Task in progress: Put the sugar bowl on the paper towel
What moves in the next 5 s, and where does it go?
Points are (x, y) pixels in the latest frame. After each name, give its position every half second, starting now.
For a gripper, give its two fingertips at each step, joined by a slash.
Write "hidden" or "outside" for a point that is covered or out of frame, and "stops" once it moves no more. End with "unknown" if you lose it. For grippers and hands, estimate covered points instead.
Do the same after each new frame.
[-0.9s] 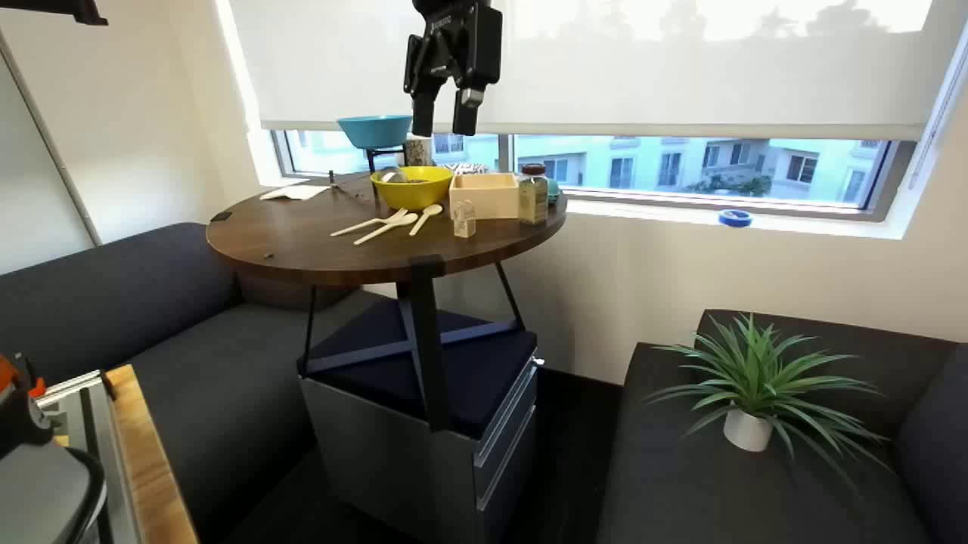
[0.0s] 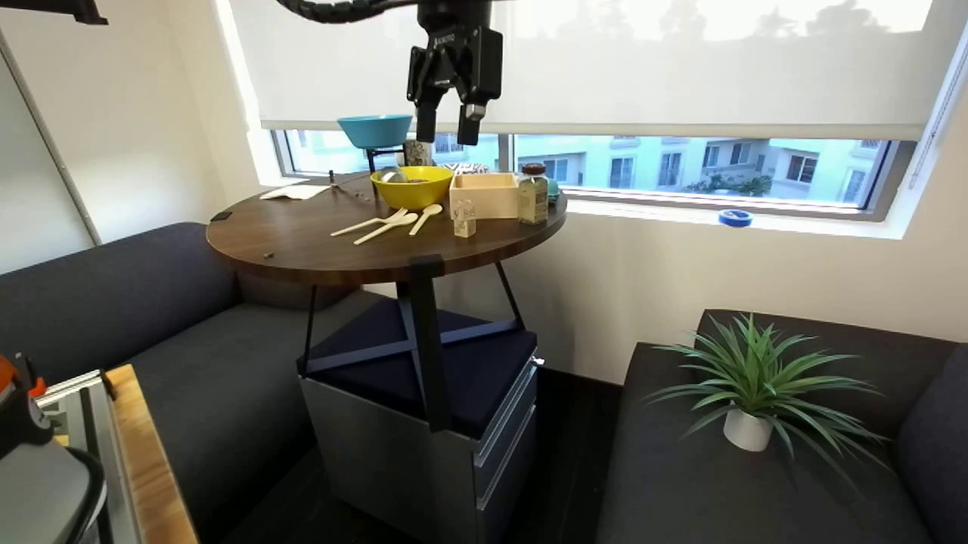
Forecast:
glass sugar jar with dark lid: (532, 195) (532, 195) (532, 195) (532, 195) (532, 195) (532, 195) (531, 191) (527, 181) (507, 170) (441, 155) (379, 145)
gripper: (467, 144)/(427, 143) (505, 176)/(467, 171) (536, 175)/(498, 171) (541, 179)/(505, 173) (549, 182)/(515, 175) (553, 190)/(519, 183) (543, 193)/(526, 189) (538, 191)/(521, 187) (529, 163)/(511, 162) (454, 146)/(434, 145) (395, 142)/(372, 139)

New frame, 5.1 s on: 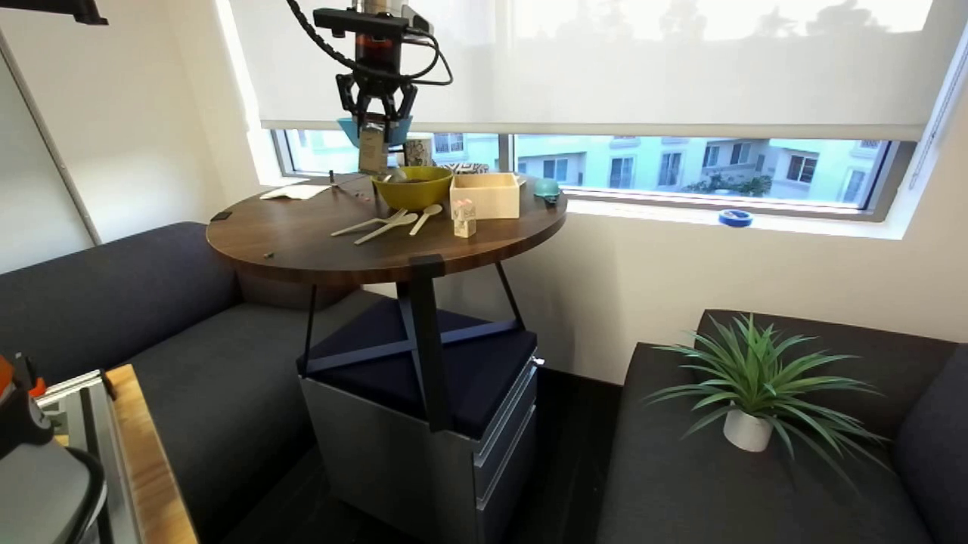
glass sugar jar with dark lid: (372, 145) (345, 150) (336, 150) (306, 147) (283, 145) (290, 155) (289, 164) (291, 170) stops
gripper: (388, 143)/(365, 140) (361, 148)/(337, 143) (363, 148)/(338, 143) (324, 144)/(299, 140) (297, 140)/(273, 140) (303, 151)/(281, 152) (300, 161)/(280, 163) (302, 164)/(282, 167) (313, 147)/(278, 155) (315, 118)/(274, 125) (318, 61)/(275, 68)

